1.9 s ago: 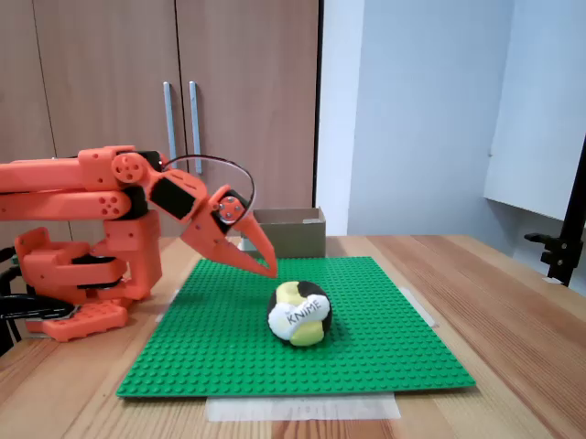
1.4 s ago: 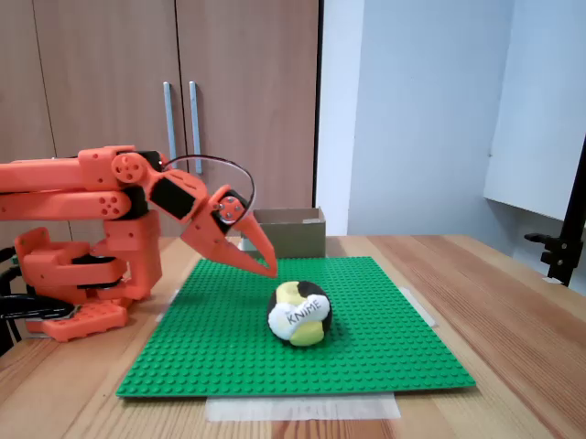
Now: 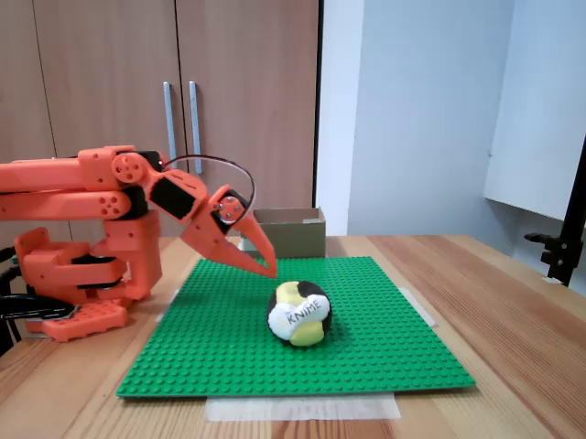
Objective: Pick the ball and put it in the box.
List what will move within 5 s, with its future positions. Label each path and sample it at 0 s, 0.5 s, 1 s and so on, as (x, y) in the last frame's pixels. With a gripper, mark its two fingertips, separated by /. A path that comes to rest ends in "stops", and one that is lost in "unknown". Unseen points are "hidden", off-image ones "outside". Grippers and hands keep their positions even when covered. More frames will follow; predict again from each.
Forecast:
gripper: (266, 299)/(266, 299) (266, 299)/(266, 299) (266, 299)/(266, 299) (266, 299)/(266, 299) (266, 299)/(266, 299) (266, 299)/(266, 299) (266, 299)/(266, 299) (266, 299)/(266, 299) (266, 299)/(266, 299) (269, 293)/(269, 293) (277, 268)/(277, 268)

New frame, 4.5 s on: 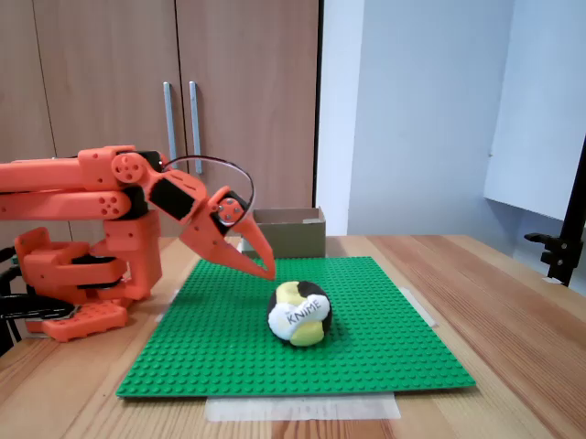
gripper: (269, 293)/(269, 293) (277, 268)/(277, 268) (290, 239)/(290, 239) (297, 241)/(297, 241) (291, 252)/(291, 252) (276, 269)/(307, 267) (269, 289)/(325, 291) (277, 303)/(337, 304) (279, 312)/(334, 311) (290, 318)/(335, 315) (301, 318)/(338, 313)

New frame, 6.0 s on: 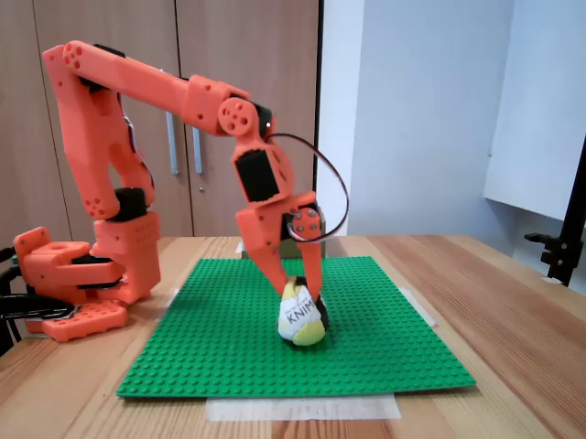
black, white and yellow ball: (303, 313) (309, 306) (315, 299) (335, 275) (350, 230) (341, 195) (317, 179) (288, 176) (283, 176) (282, 177) (279, 179)
gripper: (301, 317)/(307, 316) (301, 317)/(307, 316) (312, 304)/(317, 303) (335, 277)/(340, 276) (351, 230)/(355, 228) (340, 194)/(343, 192) (314, 177)/(316, 175) (286, 174)/(288, 173) (283, 174)/(285, 172) (282, 174)/(284, 172) (276, 177)/(280, 174)

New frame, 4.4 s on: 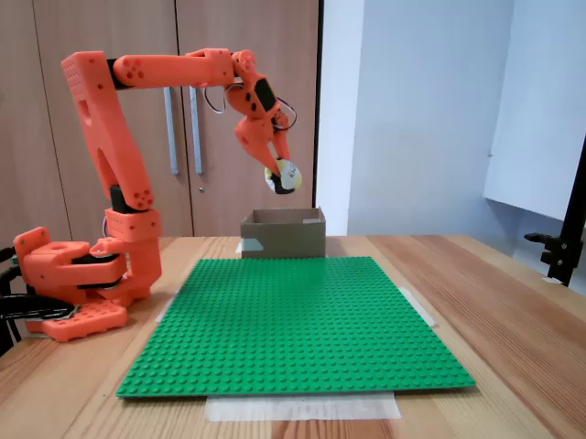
black, white and yellow ball: (283, 177) (279, 178) (279, 182) (283, 208) (287, 233) stops
gripper: (282, 174)/(284, 172) (279, 177)/(282, 174) (274, 177)/(280, 172) (278, 182)/(288, 174) (279, 182)/(287, 175) (284, 173)/(289, 168) (300, 166)/(301, 165) (287, 199)/(287, 199) (282, 227)/(282, 227) (279, 252)/(279, 252) (267, 258)/(267, 258)

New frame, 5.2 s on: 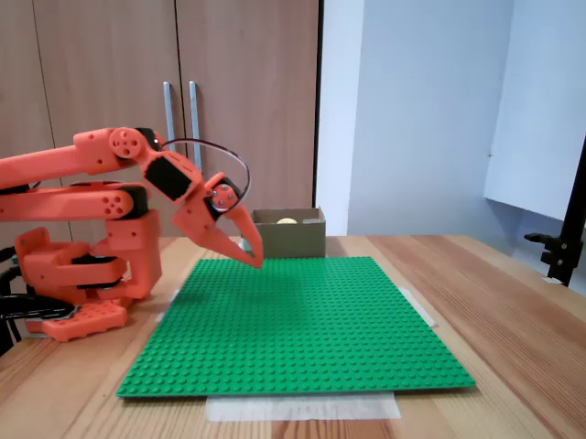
gripper: (264, 264)/(264, 264) (263, 279)/(263, 279) (264, 290)/(264, 290) (261, 299)/(261, 299) stops

